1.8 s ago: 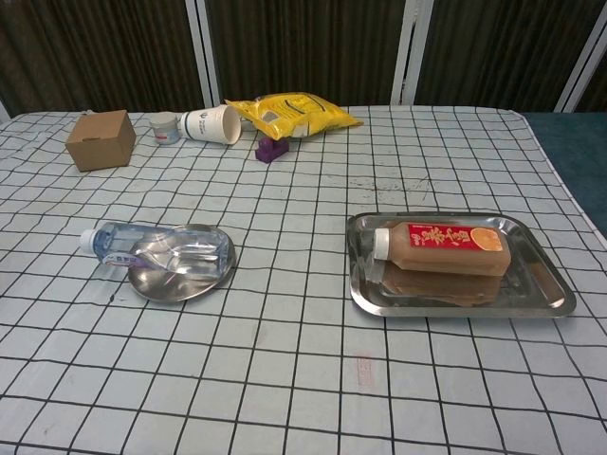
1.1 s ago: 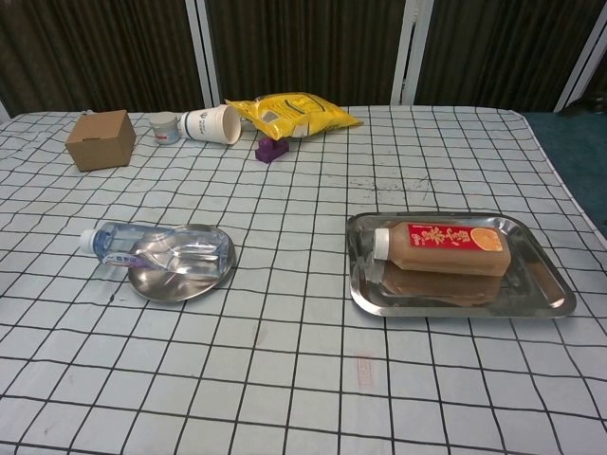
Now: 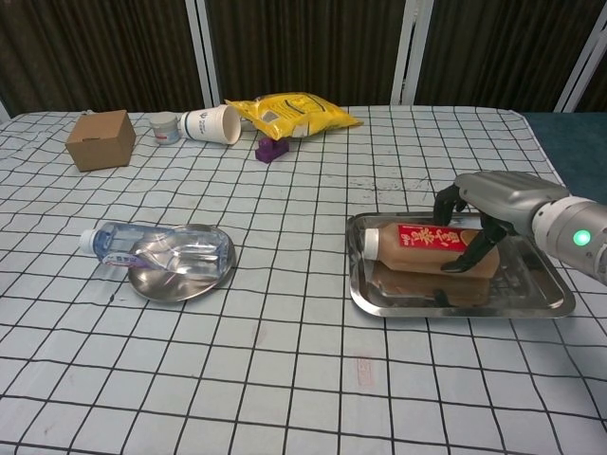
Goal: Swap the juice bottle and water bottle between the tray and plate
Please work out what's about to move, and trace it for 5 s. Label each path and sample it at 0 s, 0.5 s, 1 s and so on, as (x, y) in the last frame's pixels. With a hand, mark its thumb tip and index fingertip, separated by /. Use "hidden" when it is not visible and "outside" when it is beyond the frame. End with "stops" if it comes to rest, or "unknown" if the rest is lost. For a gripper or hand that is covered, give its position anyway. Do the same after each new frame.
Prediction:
juice bottle with red label: (433, 250) (429, 248) (371, 161) (296, 179) (271, 193) (267, 195) stops
clear water bottle: (158, 249) (158, 249) (158, 249) (158, 249) (158, 249) (158, 249) (158, 249) (160, 245) (195, 230) (251, 273) (293, 335)
left robot hand: outside outside outside outside outside outside (92, 264)/(137, 197) (144, 265)/(173, 218) (185, 248)/(207, 208) (238, 294)/(261, 251) (271, 357)/(317, 278)
right robot hand: (442, 268)/(437, 224) (433, 267)/(433, 221) (371, 179)/(380, 135) (298, 184)/(316, 159) (295, 178)/(303, 115) outside outside outside outside outside outside

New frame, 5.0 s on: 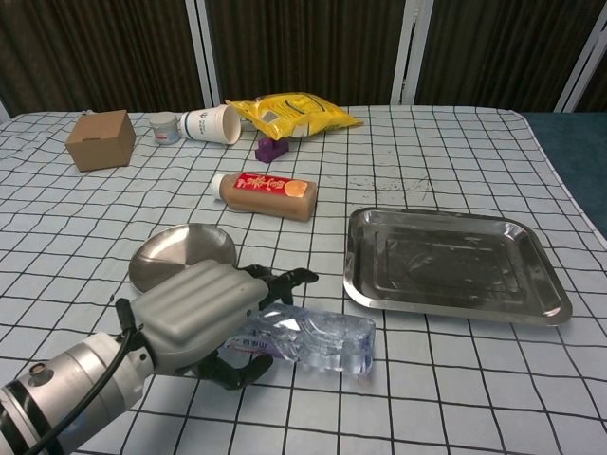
juice bottle with red label: (267, 195) (267, 195) (267, 195) (265, 196) (258, 184) (243, 183) (158, 214) (139, 236) (152, 244) (165, 248) (165, 248)
left robot hand: (271, 357)/(317, 278) (267, 283)/(310, 207) (262, 225)/(299, 162) (268, 210)/(295, 168) (269, 205)/(292, 168) (252, 206)/(279, 165) (163, 237)/(197, 196) (144, 259)/(179, 217) (166, 259)/(208, 210) (184, 246)/(233, 186) outside

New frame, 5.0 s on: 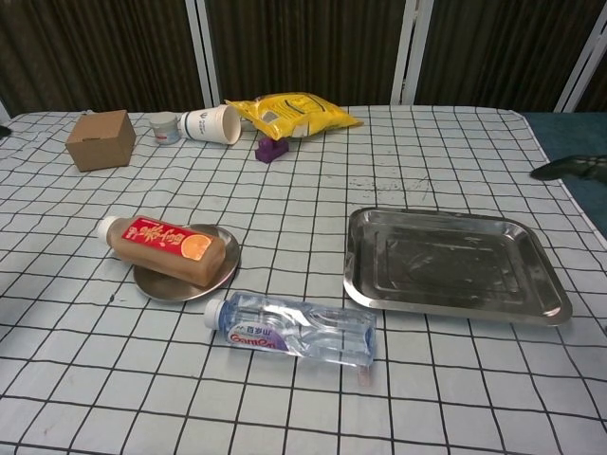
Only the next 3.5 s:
clear water bottle: (294, 328) (294, 328) (293, 333) (335, 278) (431, 226) (488, 223) (500, 236) (501, 246)
right robot hand: (605, 261)/(531, 174) (332, 381)/(304, 270) (304, 372)/(300, 297) (330, 306)/(337, 249) (424, 249)/(428, 200) (487, 252)/(474, 181) (505, 264)/(475, 168) outside

